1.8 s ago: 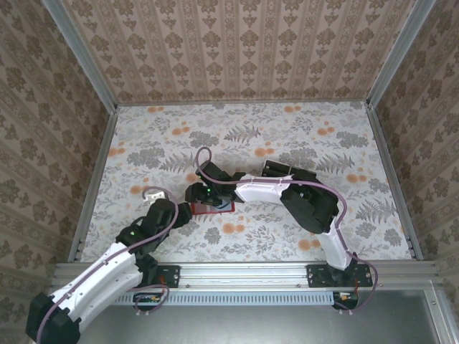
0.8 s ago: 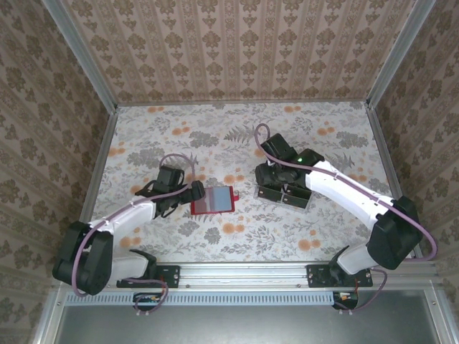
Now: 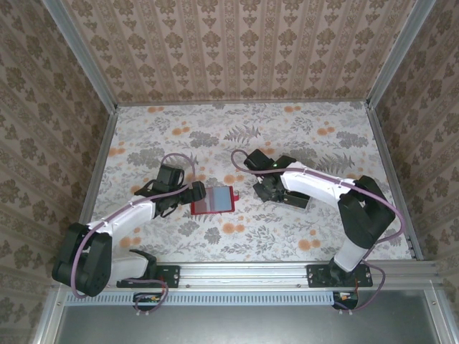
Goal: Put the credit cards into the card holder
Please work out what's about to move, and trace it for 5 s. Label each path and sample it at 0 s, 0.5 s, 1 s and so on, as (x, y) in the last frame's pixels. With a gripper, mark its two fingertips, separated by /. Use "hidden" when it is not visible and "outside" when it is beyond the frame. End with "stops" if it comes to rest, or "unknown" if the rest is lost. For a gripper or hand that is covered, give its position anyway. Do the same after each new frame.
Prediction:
black credit card: (270, 194) (269, 193) (271, 188) (271, 185) (270, 183) (269, 181) (268, 182) (265, 172) (228, 183) (216, 194) (220, 199)
clear tray of black cards: (286, 184) (286, 184) (289, 180) (291, 179) stops
robot's left gripper: (178, 196)/(201, 190) (179, 196)/(201, 190) (179, 196)/(202, 190) (179, 197)/(202, 191) (180, 197)/(202, 191) (180, 197)/(202, 191) (181, 195)/(203, 190) (181, 191)/(203, 186) (172, 196)/(196, 192) (169, 202)/(193, 198) (171, 204)/(194, 200)
robot's right gripper: (265, 194)/(273, 189) (266, 193)/(273, 188) (272, 184)/(279, 181) (273, 182)/(280, 179) (273, 182)/(277, 179) (274, 181)/(277, 180) (274, 181)/(275, 180) (267, 170)/(268, 170) (227, 183)/(228, 183) (217, 194)/(217, 194) (225, 197)/(226, 197)

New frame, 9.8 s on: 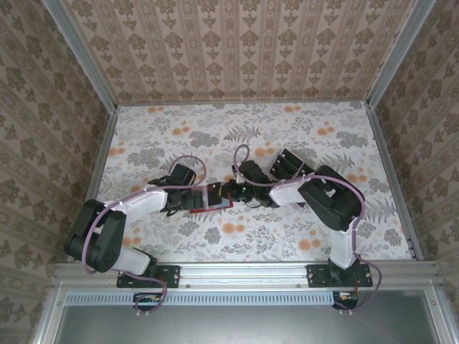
robot's left gripper: (171, 205)/(196, 202) (171, 204)/(195, 202) (169, 198)/(193, 195) (168, 203)/(193, 199) (169, 203)/(193, 200) (169, 203)/(193, 200) (170, 203)/(194, 200) (169, 203)/(193, 199) (161, 201)/(185, 196) (160, 206)/(184, 199) (161, 207)/(185, 201)
robot's right gripper: (221, 193)/(221, 193) (218, 194)/(218, 194) (218, 194)/(218, 195) (219, 196)/(219, 196) (218, 197)/(218, 197) (217, 197)/(218, 197) (216, 197)/(217, 197) (212, 197)/(214, 198) (212, 194)/(220, 195) (220, 192)/(221, 192) (215, 197)/(216, 197)

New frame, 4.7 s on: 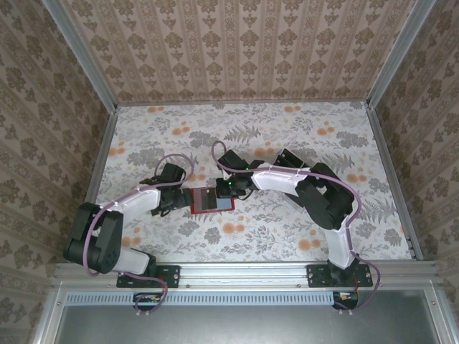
red card holder: (212, 200) (212, 200) (212, 199) (211, 199) (211, 200) (210, 200) (211, 200) (216, 199) (222, 197) (225, 196) (226, 196)
robot's right gripper: (219, 195)/(220, 195) (214, 197)/(215, 197) (213, 197)/(214, 197) (217, 194)/(218, 194) (217, 197)/(218, 197) (212, 197)/(213, 197) (207, 199)/(208, 199) (221, 198)/(222, 198) (221, 192)/(222, 192) (226, 201)/(227, 201) (224, 197)/(225, 197)

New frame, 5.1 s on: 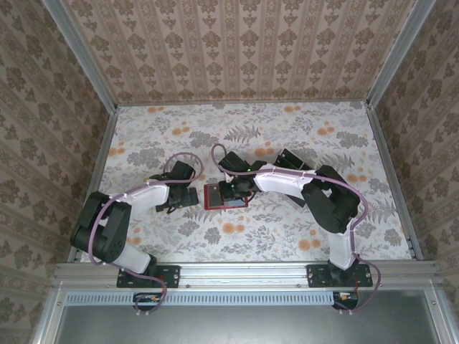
robot's left gripper: (166, 205)/(191, 200) (168, 204)/(192, 200) (169, 203)/(193, 200) (169, 203)/(194, 200) (169, 203)/(193, 200) (169, 203)/(194, 200) (168, 194)/(193, 189) (178, 191)/(202, 188) (185, 191)/(209, 188) (189, 197)/(213, 196) (199, 198)/(223, 199)
robot's right gripper: (224, 197)/(224, 197) (225, 199)/(225, 199) (220, 199)/(220, 199) (217, 200)/(218, 200) (216, 200)/(216, 200) (214, 198)/(218, 199) (216, 184)/(227, 184) (224, 188)/(235, 185) (222, 189)/(233, 187) (217, 188)/(228, 188) (215, 189)/(226, 189)

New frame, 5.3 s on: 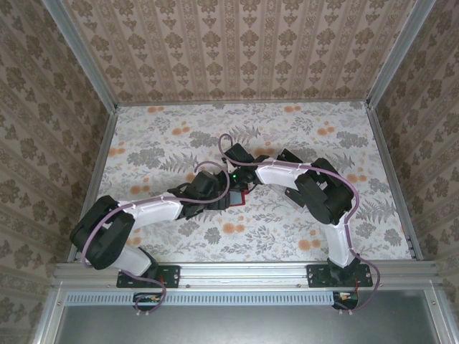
robot's left gripper: (201, 197)/(225, 198) (200, 197)/(224, 198) (200, 197)/(224, 197) (200, 197)/(224, 197) (200, 197)/(223, 197) (200, 197)/(223, 197) (200, 197)/(223, 197) (200, 198)/(223, 197) (184, 195)/(208, 192) (174, 197)/(198, 192) (167, 198)/(190, 191)
robot's right gripper: (215, 188)/(226, 189) (216, 187)/(227, 188) (223, 185)/(234, 187) (223, 187)/(234, 189) (223, 185)/(234, 186) (227, 187)/(238, 189) (226, 187)/(237, 189) (222, 188)/(233, 189) (220, 189)/(231, 191) (210, 188)/(222, 189) (198, 195)/(209, 195)

